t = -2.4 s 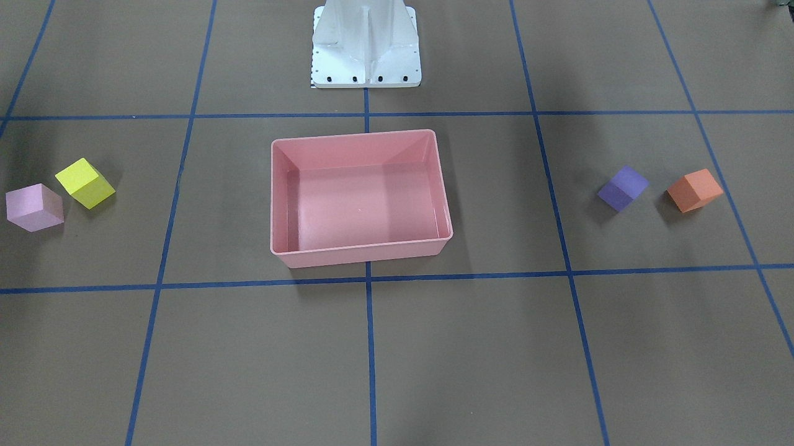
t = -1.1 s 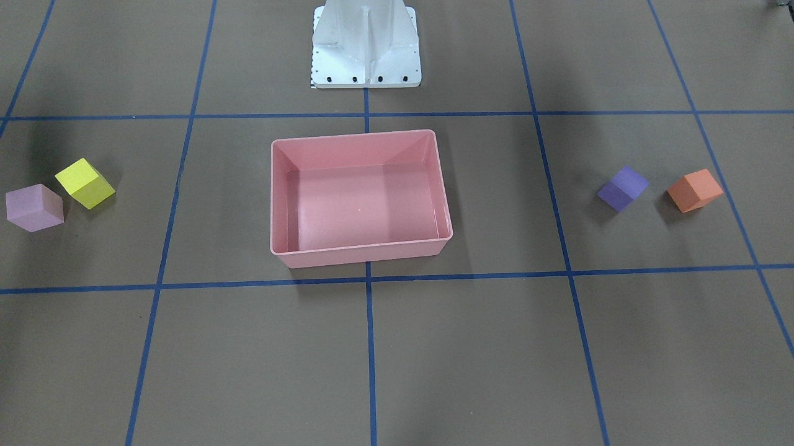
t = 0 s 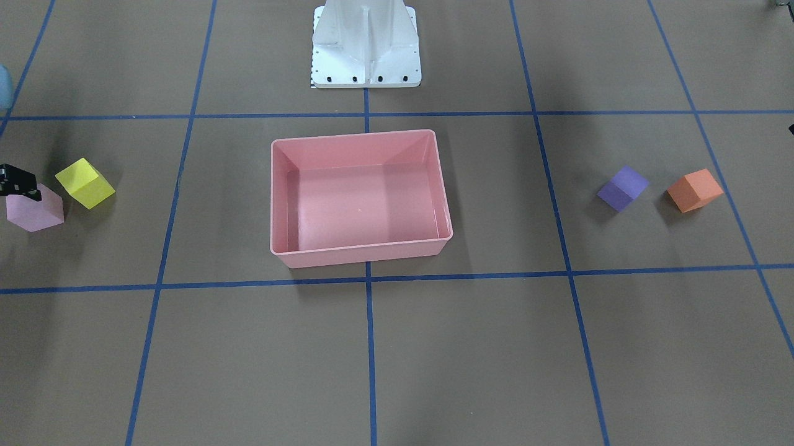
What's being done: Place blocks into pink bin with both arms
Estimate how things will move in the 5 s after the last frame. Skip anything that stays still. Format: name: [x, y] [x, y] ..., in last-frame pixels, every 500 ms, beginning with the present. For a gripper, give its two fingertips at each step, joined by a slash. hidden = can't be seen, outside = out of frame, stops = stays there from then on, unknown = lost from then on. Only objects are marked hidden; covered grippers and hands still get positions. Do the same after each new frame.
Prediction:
light pink block: [35, 207] [36, 208] [38, 209] [90, 211] [151, 214] [234, 207] [273, 196] [313, 184] [329, 190] [334, 203] [340, 216]
robot's left gripper: outside outside outside outside [792, 155]/[751, 153] [702, 168]/[665, 173] [671, 170]/[635, 179] [660, 171]/[625, 182] [645, 174]/[612, 188] [642, 175]/[610, 191] [629, 177]/[606, 188]
robot's right gripper: [39, 197]/outside [54, 198]/[7, 210] [58, 201]/[22, 211] [41, 209]/[9, 219] [100, 223]/[65, 229] [263, 198]/[231, 198] [328, 179]/[298, 179] [338, 178]/[309, 177] [348, 176]/[305, 176] [349, 175]/[305, 175] [318, 186]/[274, 184]

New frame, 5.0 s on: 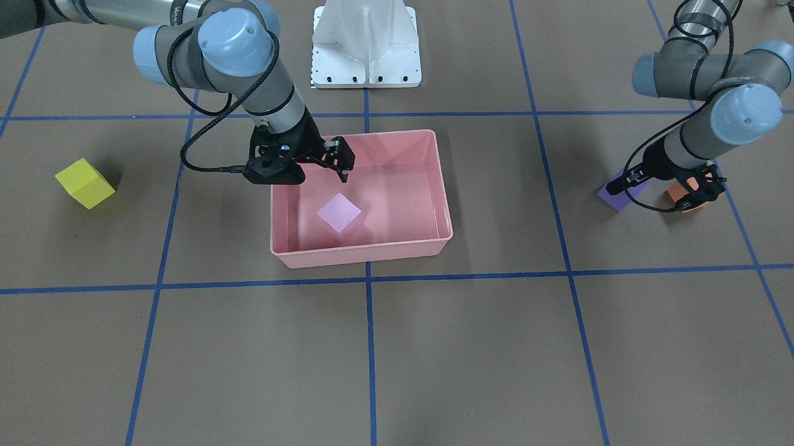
purple block: [623, 188] [553, 183] [483, 177] [426, 175] [401, 178] [397, 180] stops
yellow block: [84, 183] [84, 183] [84, 183] [84, 183] [84, 183] [84, 183] [84, 183] [88, 176] [96, 172] [113, 172] [161, 169]
robot's left gripper: [628, 176]/[605, 187] [565, 165]/[545, 176] [472, 153]/[448, 164] [415, 157]/[392, 169] [406, 162]/[385, 176] [400, 163]/[379, 176] [404, 162]/[374, 180] [405, 160]/[369, 181] [405, 159]/[368, 180] [459, 144]/[420, 158] [584, 138]/[541, 139]
robot's right gripper: [315, 187]/[270, 185] [175, 204]/[131, 198] [81, 198]/[36, 194] [62, 187]/[18, 182] [77, 184]/[37, 173] [78, 183]/[43, 166] [89, 183]/[57, 164] [97, 181]/[64, 162] [96, 178]/[76, 167] [113, 175]/[94, 166] [242, 172]/[220, 162]

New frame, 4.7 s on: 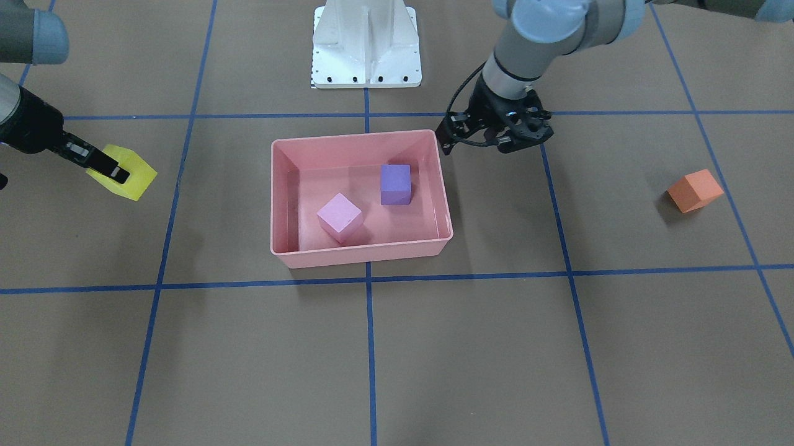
yellow block: [122, 172] [198, 166] [274, 160] [325, 158] [316, 166] [308, 173] stops
orange block: [695, 191] [695, 191] [695, 191] [695, 191] [695, 191] [695, 191] [695, 191] [695, 191] [695, 191] [658, 191] [617, 191]
robot's left gripper: [523, 137]/[482, 143] [624, 144]/[579, 144] [674, 158]/[629, 162] [712, 172]/[667, 175] [727, 187]/[685, 192] [728, 193]/[692, 202] [731, 187]/[696, 198] [729, 186]/[695, 199] [721, 185]/[690, 197] [709, 187]/[685, 195] [649, 188]/[632, 195]
robot's right gripper: [160, 179]/[140, 170] [300, 161]/[277, 152] [336, 159]/[313, 152] [332, 158]/[309, 150] [335, 160]/[297, 146] [336, 159]/[297, 145] [334, 157]/[295, 144] [331, 159]/[293, 146] [320, 159]/[281, 146] [294, 163]/[255, 148] [239, 166]/[202, 149]

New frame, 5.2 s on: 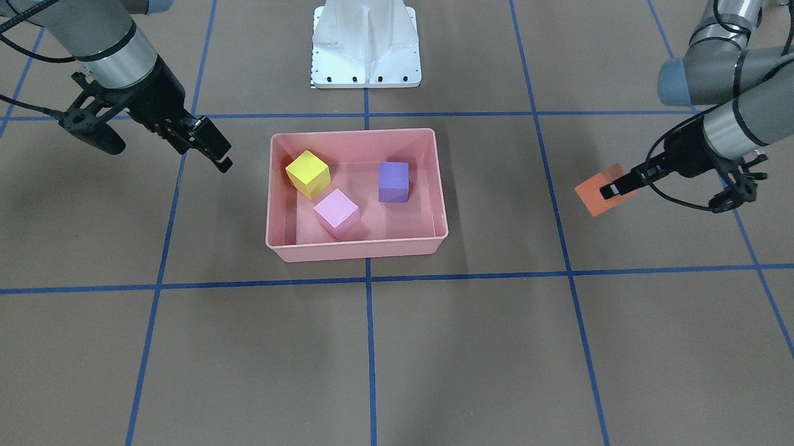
orange block: [604, 191] [502, 182] [400, 173] [355, 168] stops
robot's left gripper: [618, 186]/[602, 194] [445, 167]/[426, 177] [372, 159]/[352, 168] [377, 160]/[344, 173] [438, 166]/[403, 180] [625, 168]/[591, 169] [769, 178]/[727, 170] outside/[776, 171] outside/[771, 171] outside/[761, 162] outside/[760, 161]
robot's right gripper: [227, 169]/[188, 153] [186, 185]/[144, 171] [177, 189]/[134, 175] [176, 191]/[133, 177] [135, 194]/[91, 181] [15, 197]/outside outside outside outside stops

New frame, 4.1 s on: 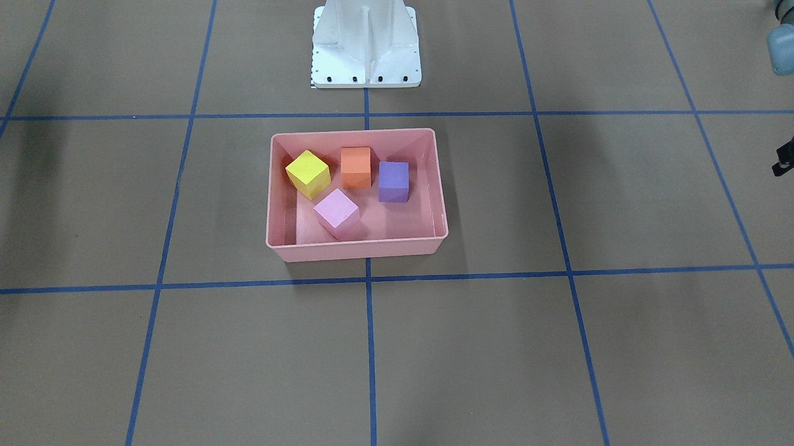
robot's left gripper: outside/[768, 170] outside/[761, 161] outside/[760, 161] outside/[760, 160] stops

